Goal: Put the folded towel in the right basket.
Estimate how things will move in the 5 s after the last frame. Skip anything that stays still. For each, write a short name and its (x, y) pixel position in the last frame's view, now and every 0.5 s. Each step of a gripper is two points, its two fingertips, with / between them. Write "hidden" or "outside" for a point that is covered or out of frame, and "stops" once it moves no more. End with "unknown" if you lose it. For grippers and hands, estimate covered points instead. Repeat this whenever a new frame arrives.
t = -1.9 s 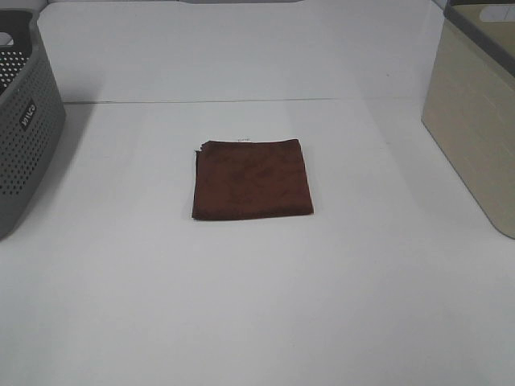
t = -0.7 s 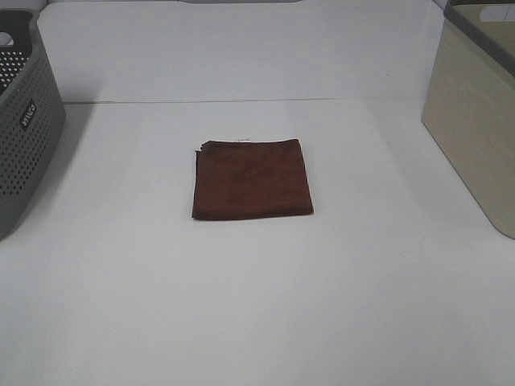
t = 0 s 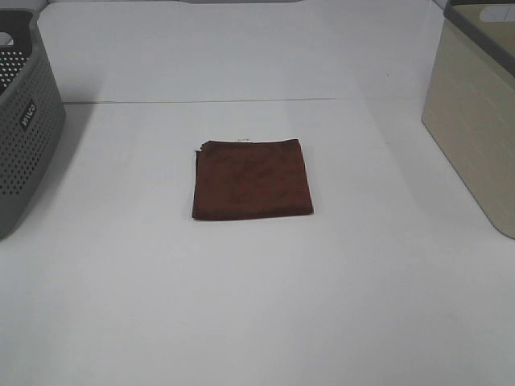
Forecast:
black robot gripper: outside outside outside outside outside outside outside (374, 117)/(431, 119) (352, 127)/(405, 131) (311, 147)/(357, 154) (284, 161)/(320, 169)

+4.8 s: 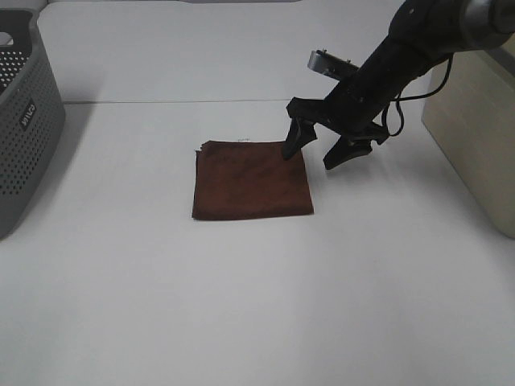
folded brown towel: (252, 180) (246, 180) (240, 179) (272, 154) (338, 112) (399, 84) (454, 65) (493, 50) (497, 46) hidden hidden
black robot gripper: (286, 158)/(327, 168) (282, 166)/(308, 170) (279, 173)/(288, 172) (295, 131)/(301, 129) (341, 80)/(347, 77) outside outside outside outside outside outside

